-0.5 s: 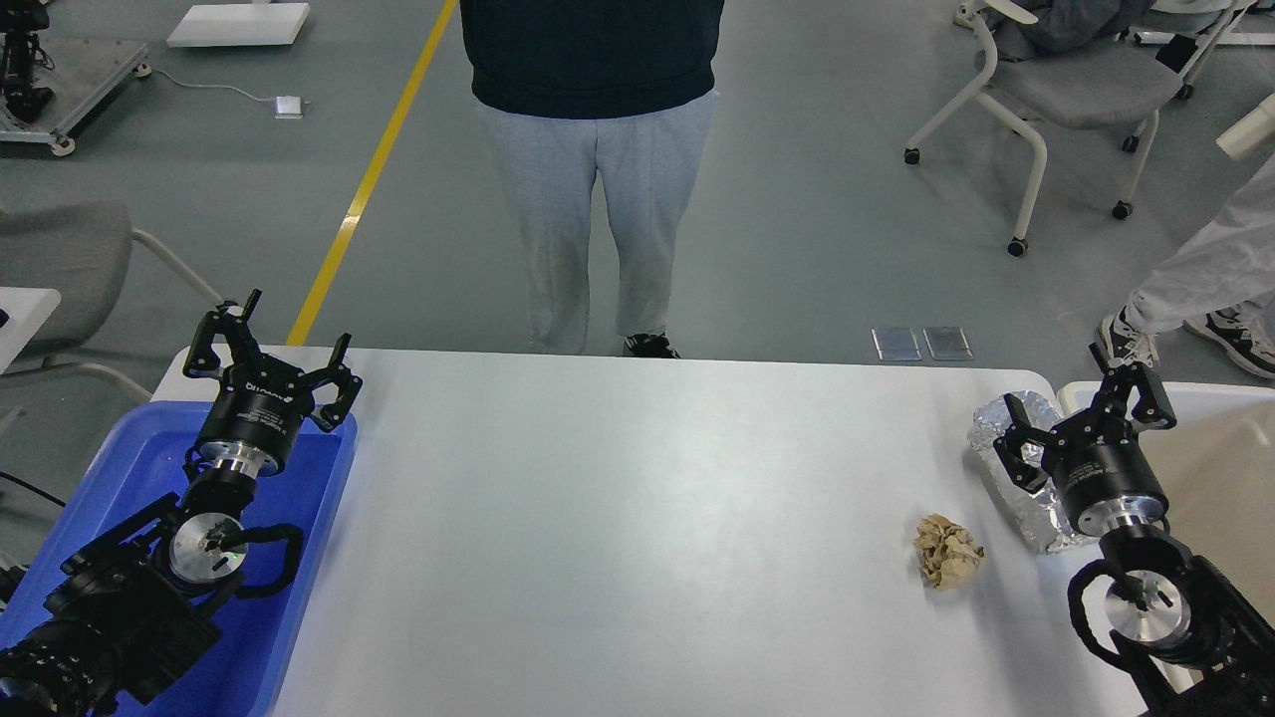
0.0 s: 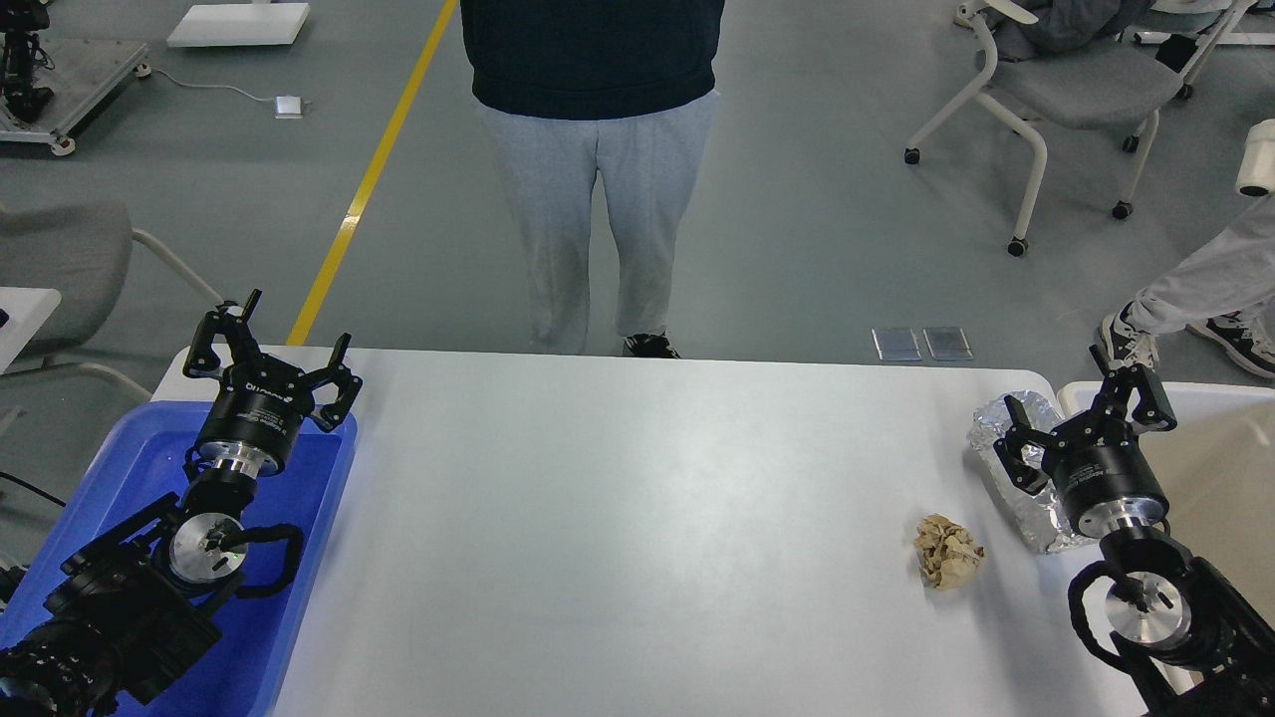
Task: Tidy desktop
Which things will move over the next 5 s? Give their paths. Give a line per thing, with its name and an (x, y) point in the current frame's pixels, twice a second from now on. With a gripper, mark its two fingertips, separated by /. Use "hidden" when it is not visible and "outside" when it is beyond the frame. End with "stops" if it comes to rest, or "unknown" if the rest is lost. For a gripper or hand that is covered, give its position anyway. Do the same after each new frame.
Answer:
robot's right gripper: (1107, 351)/(1027, 394) (1098, 343)/(1017, 387) (1086, 321)/(1015, 379) (1080, 347)/(1065, 417) (1095, 396)/(1133, 461) (1108, 450)/(1176, 502) (1081, 472)/(1135, 534) (1082, 480)/(1127, 544) (1082, 490)/(1113, 535) (1089, 515)/(1089, 515) (1086, 507)/(1086, 507)

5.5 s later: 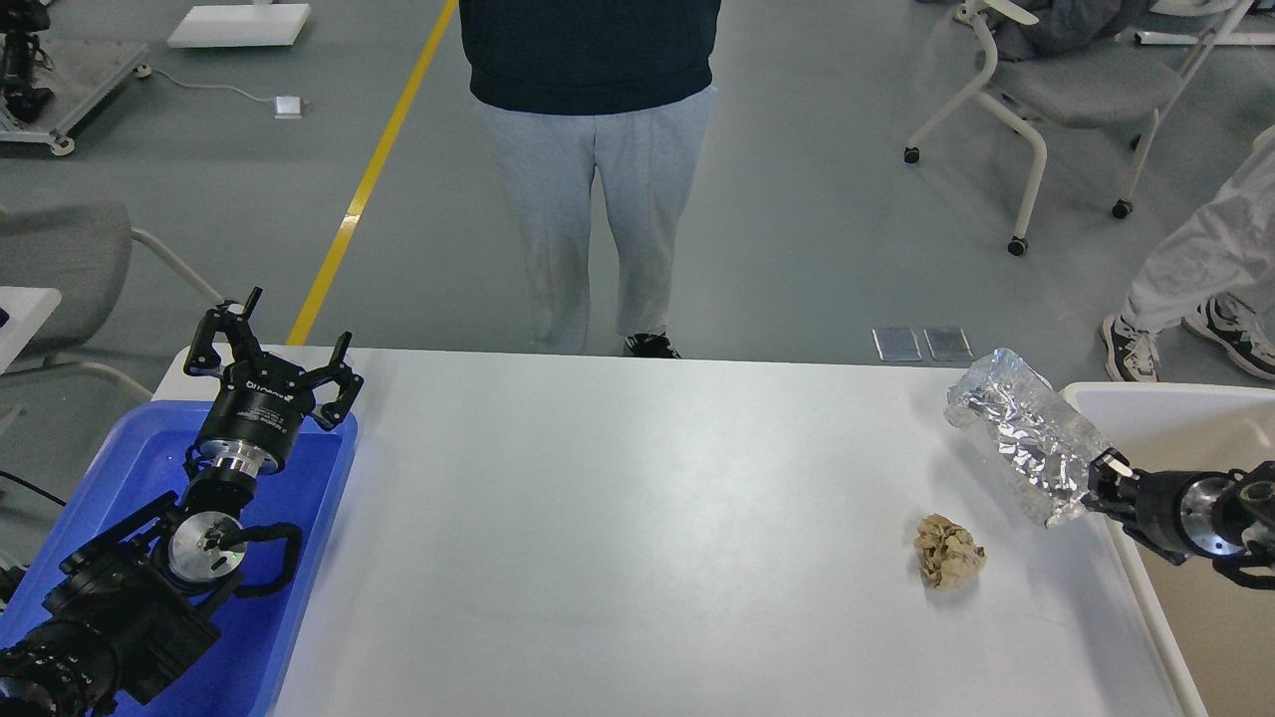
crumpled aluminium foil tray: (1028, 436) (1097, 369) (1170, 304) (1214, 308) (1259, 343) (1271, 428) (1261, 483) (1258, 508) hidden hidden hidden
robot's right gripper: (1088, 484)/(1088, 484) (1167, 410)/(1167, 410) (1257, 339)/(1257, 339) outside outside outside outside outside outside outside outside

